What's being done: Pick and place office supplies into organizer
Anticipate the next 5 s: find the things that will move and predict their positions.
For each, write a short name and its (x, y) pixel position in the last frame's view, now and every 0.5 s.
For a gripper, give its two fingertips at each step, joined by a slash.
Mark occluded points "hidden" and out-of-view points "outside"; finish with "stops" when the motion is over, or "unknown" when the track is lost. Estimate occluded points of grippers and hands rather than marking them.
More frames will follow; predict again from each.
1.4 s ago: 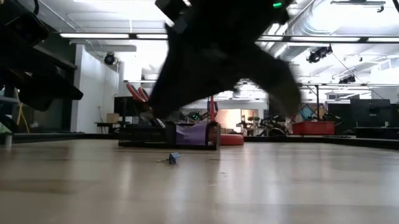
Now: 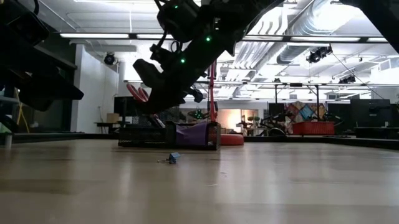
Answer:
blue binder clip: (171, 159) (171, 159) (171, 159) (171, 159) (171, 159) (171, 159) (171, 159) (171, 159) (171, 159) (170, 155) (169, 149)
robot's left gripper: (78, 83)/(53, 58) (78, 83)/(53, 58) (78, 83)/(53, 59) (79, 83)/(54, 59) (79, 83)/(54, 59) (79, 83)/(54, 60) (79, 86)/(56, 64) stops
robot's right gripper: (145, 112)/(147, 112) (142, 113)/(148, 114) (140, 123)/(146, 124) (171, 140)/(179, 142) (166, 135)/(179, 140) (160, 148)/(175, 151) (168, 164)/(182, 164) (181, 173)/(190, 168) (175, 173)/(180, 170) (175, 170)/(178, 167) (162, 145)/(166, 143)

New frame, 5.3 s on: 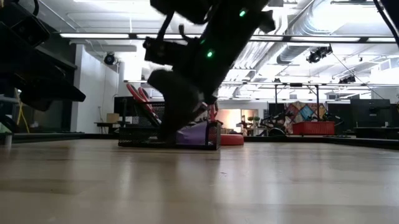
robot's left gripper: (81, 86)/(59, 65) (80, 87)/(59, 67) (80, 87)/(59, 67) (80, 88)/(60, 68) (80, 89)/(60, 69) (79, 91)/(57, 72) (79, 92)/(58, 72) (81, 89)/(63, 71) (87, 83)/(76, 68) (86, 82)/(72, 64) (85, 84)/(70, 63)
robot's right gripper: (160, 139)/(163, 137) (154, 126)/(157, 125) (140, 96)/(143, 96) (148, 110)/(151, 110) (148, 119)/(152, 119) (143, 112)/(153, 112) (205, 84)/(209, 86) outside/(366, 74) outside outside outside

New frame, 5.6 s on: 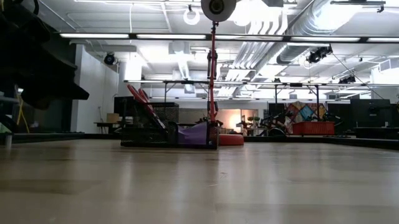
pink sticky note pad: hidden (350, 137) (261, 105) (198, 86) (193, 106) (195, 125) (195, 132) (197, 139) stops
robot's left gripper: (85, 84)/(70, 64) (85, 84)/(70, 64) (85, 84)/(70, 64) (84, 84)/(69, 63) (81, 86)/(63, 63) (81, 86)/(63, 62) (81, 88)/(63, 64) (81, 89)/(65, 68) (83, 88)/(70, 67) (83, 88)/(70, 65) (89, 79)/(78, 69)
robot's right gripper: outside (383, 131)/(383, 131) (265, 106)/(265, 106) (190, 81)/(190, 81) (190, 102)/(190, 102) (193, 122)/(193, 122) (190, 129)/(190, 130) (196, 124)/(199, 127) (170, 62)/(167, 77) outside/(233, 2) outside/(303, 5)

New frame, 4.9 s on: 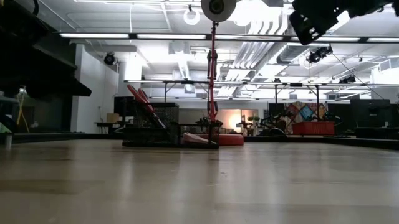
robot's left gripper: (87, 82)/(73, 71) (99, 79)/(88, 66) (125, 70)/(118, 56) (123, 69)/(118, 56) (112, 57)/(105, 41) (104, 46)/(94, 26) (105, 49)/(94, 33) (106, 73)/(96, 60) stops
robot's right gripper: outside/(293, 4) outside/(339, 12) (383, 16)/(348, 34) (381, 7)/(349, 24) outside/(351, 14) outside/(352, 10) (366, 33)/(342, 42) (357, 40)/(335, 48) stops

